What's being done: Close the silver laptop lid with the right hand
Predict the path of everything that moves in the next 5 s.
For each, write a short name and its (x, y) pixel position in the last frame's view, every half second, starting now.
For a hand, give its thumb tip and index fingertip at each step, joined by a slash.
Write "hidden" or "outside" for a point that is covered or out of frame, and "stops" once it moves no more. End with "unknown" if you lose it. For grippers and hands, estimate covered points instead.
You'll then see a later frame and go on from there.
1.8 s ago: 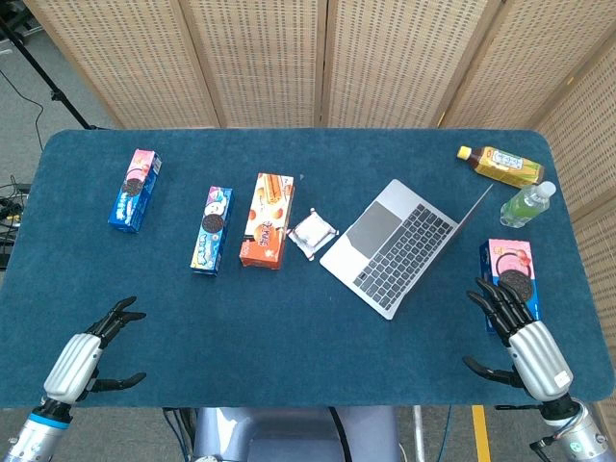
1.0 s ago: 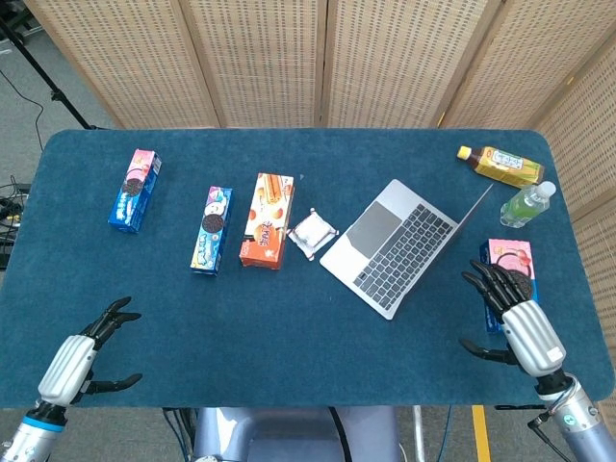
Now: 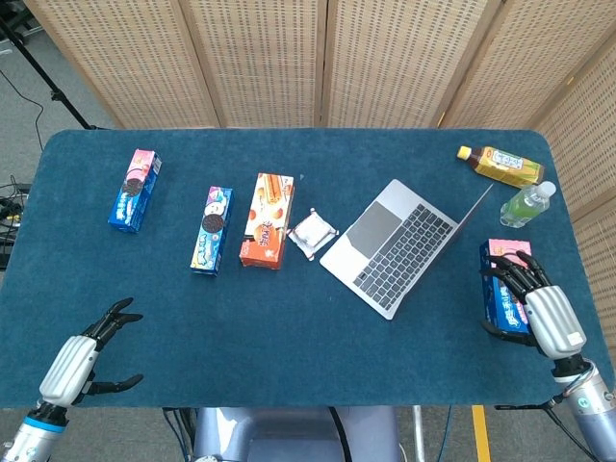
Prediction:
left robot hand: (142, 375)/(142, 317) (142, 376)/(142, 317) (142, 377)/(141, 317) (138, 377)/(137, 318) (138, 377)/(137, 318) (138, 379)/(137, 320) (138, 381)/(138, 322) (139, 384)/(141, 324) (141, 387)/(144, 328) (141, 391)/(146, 332) (142, 397)/(149, 338)
right robot hand: (481, 321)/(480, 270) (473, 325)/(470, 277) (462, 329)/(457, 283) (445, 330)/(438, 283) (432, 330)/(423, 282) (422, 329)/(409, 282) (414, 324)/(402, 283) (405, 323)/(391, 284) (395, 323)/(381, 282) (384, 323)/(370, 280) (378, 315)/(362, 271)

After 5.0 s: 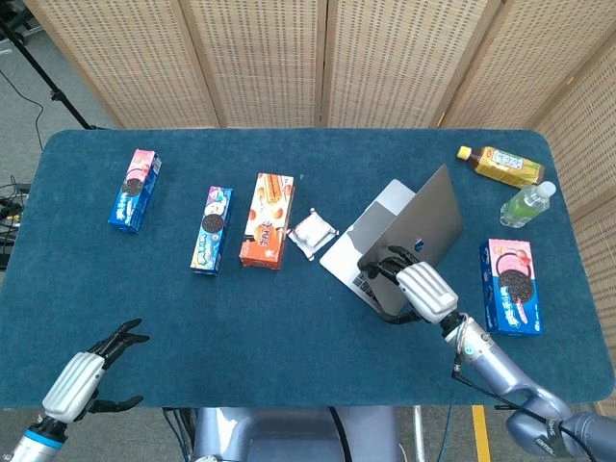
left robot hand: (142, 397)/(149, 338) (143, 400)/(150, 341) (144, 403)/(152, 344) (145, 407)/(154, 347) (145, 409)/(156, 350) (146, 411)/(158, 352) stops
right robot hand: (378, 315)/(362, 271) (373, 311)/(354, 267) (367, 308)/(346, 264) (358, 309)/(336, 264) (351, 310)/(330, 266) (349, 313)/(328, 269) (347, 316)/(327, 273) (346, 317)/(326, 275) (349, 314)/(328, 271) (366, 294)/(347, 249) (417, 269)/(415, 222)

